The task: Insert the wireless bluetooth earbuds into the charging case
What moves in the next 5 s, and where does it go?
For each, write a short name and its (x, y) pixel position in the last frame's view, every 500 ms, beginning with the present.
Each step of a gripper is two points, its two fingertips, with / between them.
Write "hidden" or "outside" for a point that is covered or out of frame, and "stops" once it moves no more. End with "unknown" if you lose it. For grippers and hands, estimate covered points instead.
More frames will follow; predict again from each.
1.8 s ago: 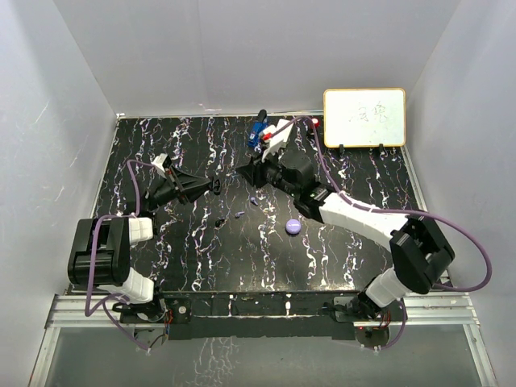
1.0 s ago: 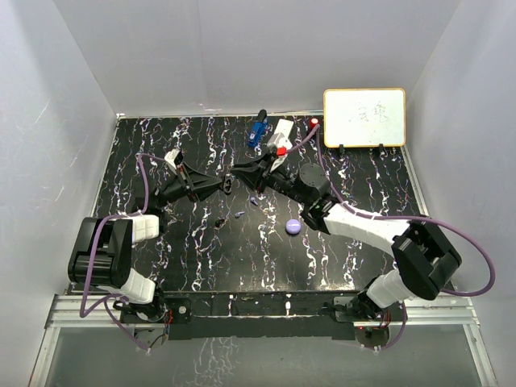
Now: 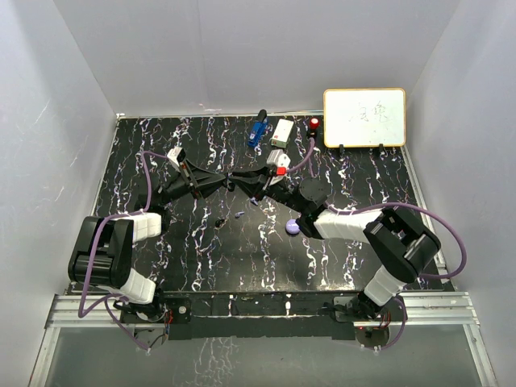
black charging case: (231, 183) (231, 184) (232, 185) (232, 185) (232, 185) (232, 184) (232, 183) (231, 181) (220, 175) (202, 181) (191, 180)
robot's left gripper: (226, 179)/(225, 176) (227, 180)/(226, 177) (228, 180)/(227, 177) (228, 180)/(227, 178) (228, 181)/(227, 178) (228, 180)/(227, 177) (228, 179)/(227, 176) (228, 177)/(227, 174) (215, 173)/(215, 170) (196, 179)/(195, 175) (183, 177)/(182, 174)
robot's right gripper: (230, 176)/(232, 172) (230, 175)/(232, 171) (230, 175)/(232, 171) (231, 174)/(233, 170) (231, 174)/(233, 170) (230, 174)/(233, 170) (231, 174)/(233, 170) (232, 175)/(241, 161) (240, 167)/(251, 160) (224, 227)/(233, 219) (225, 229)/(236, 218)

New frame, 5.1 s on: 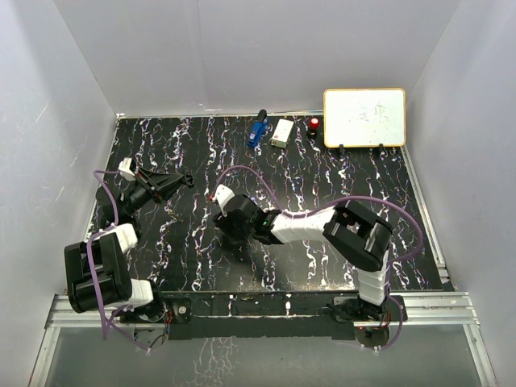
black charging case: (189, 180) (187, 180) (185, 179) (184, 179) (182, 180) (179, 179) (176, 180) stops
robot's left gripper: (183, 177)/(182, 174) (181, 177)/(180, 174) (180, 177)/(179, 174) (178, 177)/(177, 174) (176, 177)/(175, 174) (173, 177)/(171, 174) (170, 178)/(168, 174) stops
robot's right gripper: (224, 229)/(234, 218) (219, 226)/(229, 214) (217, 223)/(227, 211) (214, 221)/(224, 209) (205, 214)/(216, 207) (210, 219)/(221, 213) (211, 221)/(222, 215) (213, 222)/(222, 218) (212, 221)/(220, 217) (214, 220)/(218, 218) (219, 217)/(223, 215)

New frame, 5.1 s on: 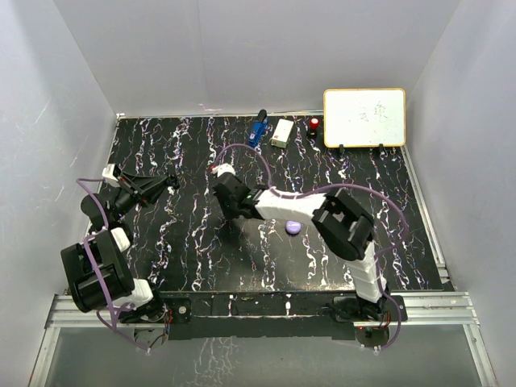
black charging case: (173, 181) (191, 185) (203, 185) (217, 185) (225, 187) (231, 190) (233, 192) stops
black earbud: hidden hidden (243, 181) (237, 176) (235, 179) (234, 185) stops
robot's left gripper: (168, 179)/(166, 176) (187, 183)/(185, 180) (199, 182)/(197, 179) (212, 182)/(211, 179) (223, 183)/(222, 180) (228, 186)/(227, 183) (230, 189)/(229, 185) stops
robot's right gripper: (225, 212)/(228, 211) (232, 190)/(235, 188) (242, 177)/(245, 175) (238, 173)/(240, 170) (234, 181)/(235, 178) (233, 185)/(235, 181) stops

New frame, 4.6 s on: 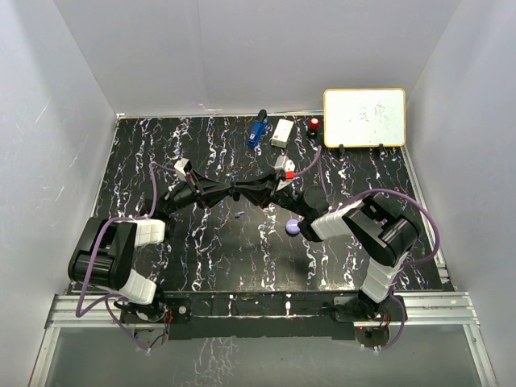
black earbud: (235, 187) (235, 186) (235, 185) (233, 181) (232, 178) (232, 177) (232, 178) (232, 179) (233, 180) (234, 181) hidden
robot's right gripper: (234, 186)/(235, 183) (234, 186)/(235, 182) (233, 184)/(235, 180) (232, 179)/(234, 175) (233, 176)/(235, 172) (232, 176)/(234, 173) (232, 178)/(234, 174) (232, 178)/(234, 175) (232, 179)/(234, 175) (233, 180)/(235, 176) (233, 180)/(237, 170)

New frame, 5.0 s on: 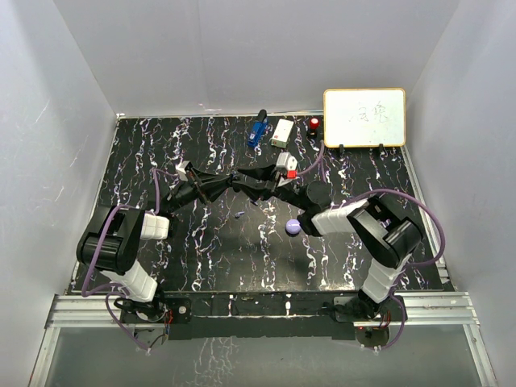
black charging case: (235, 183) (237, 186) (236, 173) (237, 171) (237, 173) (236, 172) (235, 174) (232, 180) (225, 185) (215, 187) (211, 195)
robot's left gripper: (231, 180)/(229, 176) (232, 183)/(231, 179) (232, 167)/(231, 164) (233, 168)/(232, 165) (233, 172)/(232, 169) (232, 173)/(231, 169) (231, 175)/(230, 171) (231, 179)/(230, 175) (221, 188)/(221, 184) (210, 188)/(211, 184) (204, 198)/(210, 187)
robot's right gripper: (233, 180)/(237, 169) (250, 165)/(261, 154) (245, 185)/(263, 173) (239, 194)/(260, 182) (231, 182)/(253, 170) (233, 178)/(257, 168) (239, 174)/(264, 164) (250, 171)/(279, 164) (261, 180)/(291, 173) (269, 193)/(298, 189) (277, 207)/(304, 206)

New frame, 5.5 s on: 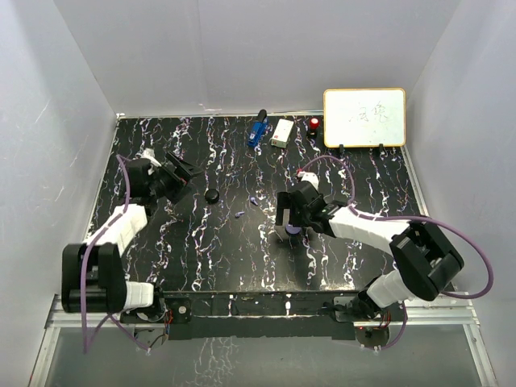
purple charging case: (293, 227) (281, 227) (277, 227) (278, 227) (277, 227) hidden hidden hidden (251, 207) (248, 207) (249, 203)
robot's left gripper: (191, 188)/(203, 169) (190, 197)/(203, 180) (196, 201)/(209, 185) (208, 203)/(221, 188) (211, 204)/(224, 190) (212, 205)/(224, 190) (218, 204)/(228, 190) (232, 210)/(240, 199) (236, 207)/(242, 200) (240, 207)/(244, 201) (243, 207)/(247, 203)
robot's right gripper: (277, 218)/(304, 219) (267, 229)/(293, 230) (260, 232)/(286, 232) (269, 229)/(296, 224) (269, 230)/(291, 222) (269, 228)/(284, 222) (271, 226)/(284, 221) (253, 211)/(264, 202) (245, 214)/(254, 204) (243, 212)/(252, 202) (243, 208)/(252, 199)

